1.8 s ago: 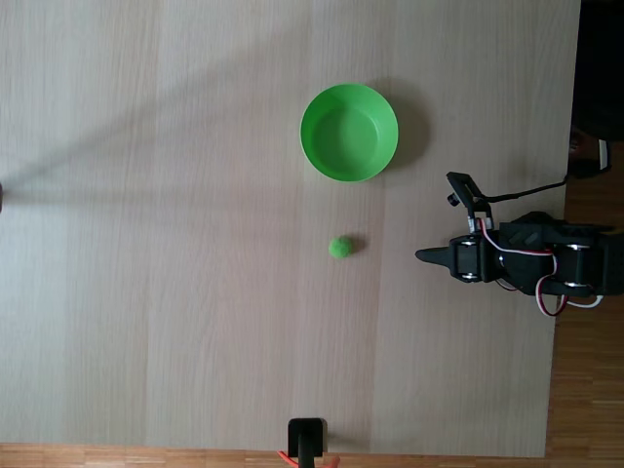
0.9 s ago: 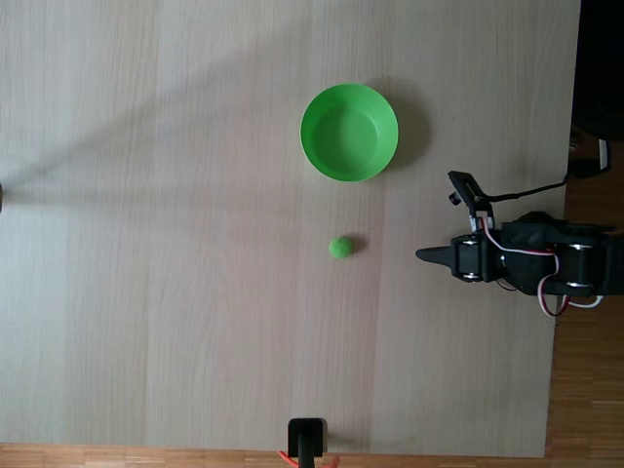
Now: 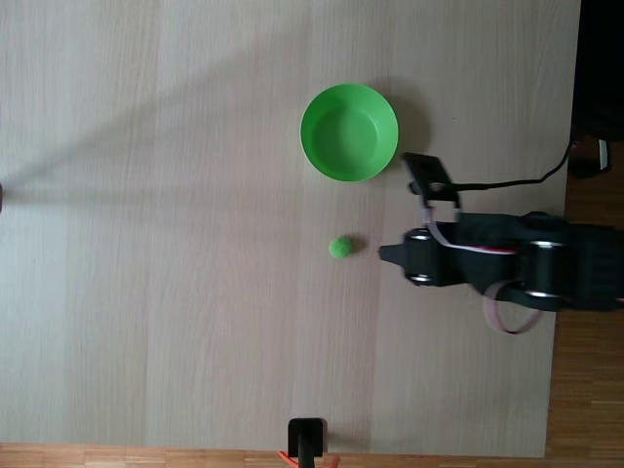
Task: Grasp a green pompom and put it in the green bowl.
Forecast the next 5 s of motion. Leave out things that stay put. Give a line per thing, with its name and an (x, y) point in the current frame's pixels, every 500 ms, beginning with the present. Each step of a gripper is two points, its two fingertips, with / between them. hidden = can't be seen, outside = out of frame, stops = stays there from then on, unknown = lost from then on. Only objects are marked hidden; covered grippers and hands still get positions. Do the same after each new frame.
green pompom: (340, 248) (340, 248) (340, 248) (340, 248) hidden hidden hidden hidden hidden (355, 198) (363, 137)
gripper: (382, 247)/(382, 247) (354, 244)/(354, 244) (356, 243)/(329, 243) (358, 243)/(332, 243) (360, 242)/(335, 243) (360, 242)/(335, 242) (360, 242)/(335, 242) (350, 242)/(341, 242) (343, 242)/(335, 242) (351, 182)/(342, 181) (379, 113)/(369, 109)

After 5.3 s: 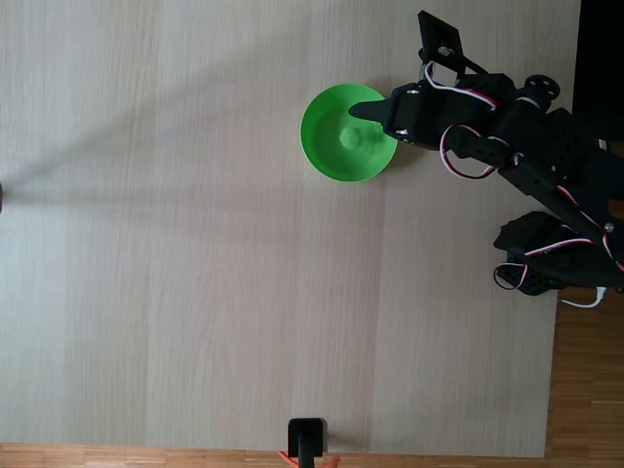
green pompom: (351, 137) (345, 150) stops
gripper: (379, 113)/(352, 103) (376, 202)/(374, 202) (408, 265)/(408, 265) (415, 267)/(415, 267) (412, 254)/(412, 254) stops

